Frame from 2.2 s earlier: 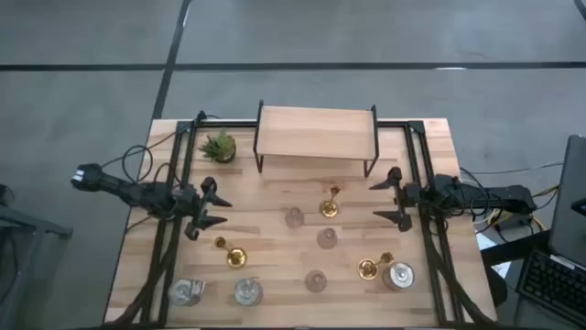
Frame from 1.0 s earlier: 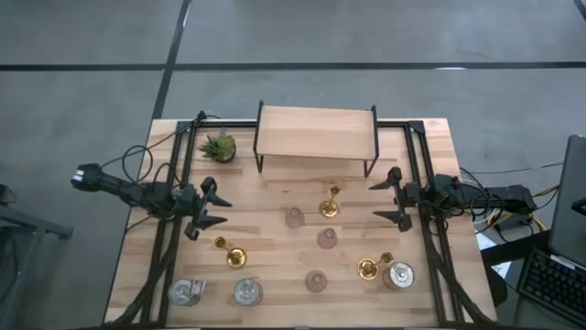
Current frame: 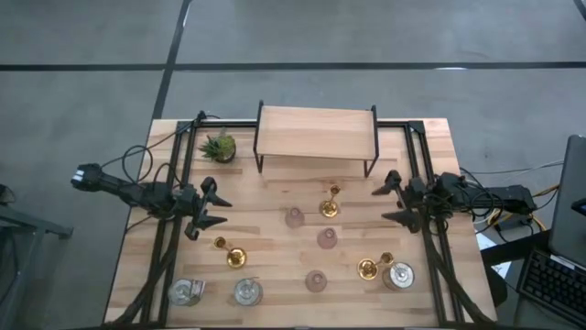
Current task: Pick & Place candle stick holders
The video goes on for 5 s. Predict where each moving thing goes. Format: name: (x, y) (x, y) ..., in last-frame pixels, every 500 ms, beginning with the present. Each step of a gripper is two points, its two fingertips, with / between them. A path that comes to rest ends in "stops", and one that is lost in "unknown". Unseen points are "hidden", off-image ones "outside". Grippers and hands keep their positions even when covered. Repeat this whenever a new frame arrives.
robot's right gripper: (382, 216)/(372, 196) (396, 231)/(379, 213) (399, 240)/(380, 223) (395, 249)/(378, 233) (394, 260)/(377, 244) (388, 267)/(373, 250) (380, 278)/(365, 259) (375, 278)/(365, 266) (374, 273)/(369, 267) (376, 268)/(374, 265) (375, 266)/(374, 265)

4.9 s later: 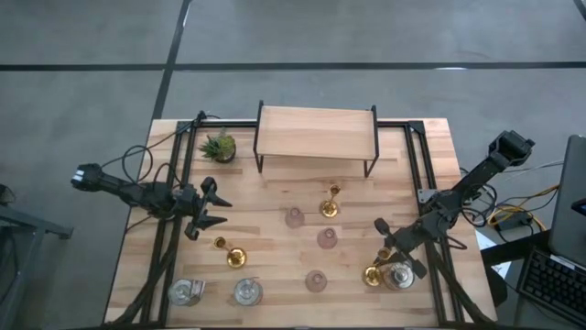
tall gold candlestick holder: (377, 268) (373, 263) (368, 255) (366, 230) (371, 196) (377, 161) (379, 129) (368, 110) (364, 98) stops
robot's right gripper: (375, 266)/(374, 265) (371, 262)/(371, 261) (367, 255)/(366, 254) (365, 231)/(365, 230) (380, 174)/(381, 173) (390, 143)/(390, 143) (382, 117)/(383, 116) (369, 96)/(370, 96) (362, 87)/(362, 87) stops

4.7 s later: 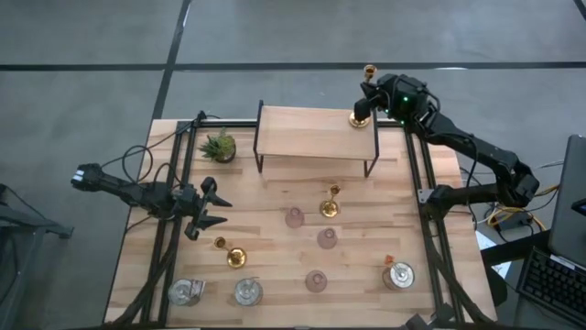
robot's right gripper: (362, 84)/(362, 84) (361, 85)/(362, 85) (360, 87)/(363, 86) (360, 93)/(366, 89) (364, 103)/(373, 98) (362, 118)/(368, 111) (357, 153)/(359, 144) (355, 193)/(355, 183) (354, 216)/(352, 207) (350, 218)/(349, 209) (344, 211)/(345, 200)

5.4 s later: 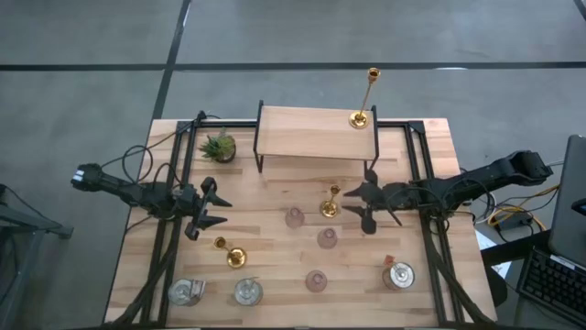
short gold candlestick holder: (331, 203) (331, 203) (331, 203) (331, 203) (331, 203) (331, 203) (334, 200) (342, 191) (349, 172) (358, 146) (365, 131)
robot's right gripper: (342, 206)/(343, 196) (342, 204)/(343, 195) (334, 207)/(336, 198) (330, 202)/(332, 194) (325, 203)/(326, 196) (326, 198)/(326, 197) (331, 193)/(332, 191) (340, 186)/(340, 184) (348, 160)/(349, 158) (359, 133)/(360, 132) (361, 119)/(363, 118)

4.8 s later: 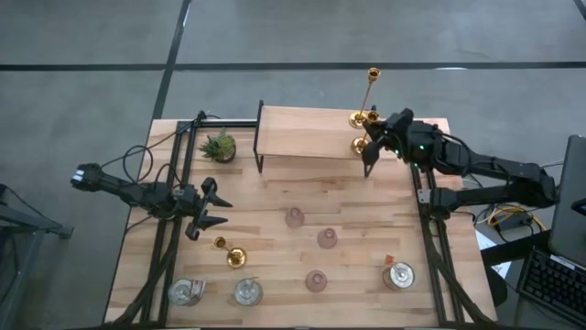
short gold candlestick holder: (364, 134) (365, 126) stops
robot's right gripper: (363, 122)/(364, 121) (362, 114)/(363, 113) (359, 112)/(360, 111) (360, 109)/(361, 109) (361, 109)/(362, 108) (361, 113)/(366, 110) (361, 116)/(367, 111) (362, 122)/(371, 115) (359, 132)/(368, 124) (360, 146)/(367, 138) (350, 186)/(354, 175)

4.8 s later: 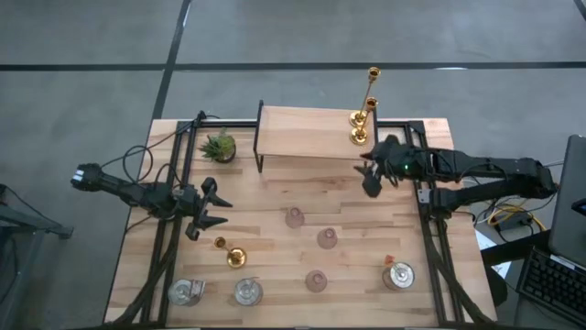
robot's left gripper: (233, 207)/(229, 220) (233, 207)/(229, 220) (233, 207)/(229, 220) (233, 207)/(229, 220) (229, 192)/(226, 205) (226, 222)/(217, 235) (225, 232)/(215, 243) (227, 238)/(219, 249) (232, 242)/(224, 254) (234, 242)/(229, 251) (233, 242)/(233, 244)
robot's right gripper: (354, 167)/(359, 157) (347, 214)/(347, 202) (355, 243)/(351, 230) (357, 245)/(353, 232) (357, 244)/(353, 232) (352, 243)/(349, 230) (348, 245)/(345, 233) (348, 245)/(345, 233) (347, 242)/(345, 229) stops

